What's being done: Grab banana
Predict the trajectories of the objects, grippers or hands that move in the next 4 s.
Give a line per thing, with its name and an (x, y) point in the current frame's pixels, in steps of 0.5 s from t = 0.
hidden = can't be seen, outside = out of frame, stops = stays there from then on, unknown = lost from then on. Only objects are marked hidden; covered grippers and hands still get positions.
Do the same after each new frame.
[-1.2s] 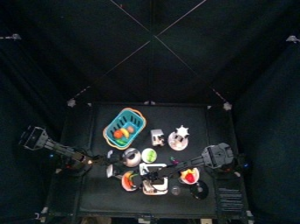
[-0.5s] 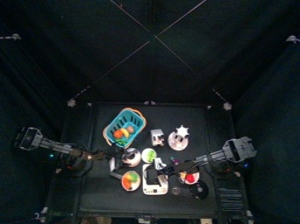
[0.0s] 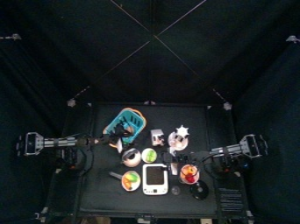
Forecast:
yellow banana: (125, 133) (125, 133) (125, 133) (125, 133) (126, 133) (128, 131) (129, 129) (129, 135) (134, 147)
robot's left gripper: (133, 140) (128, 128) (124, 130) (126, 131) (126, 132) (128, 130) (125, 127) (126, 134) (135, 156)
robot's right gripper: (160, 164) (166, 160) stops

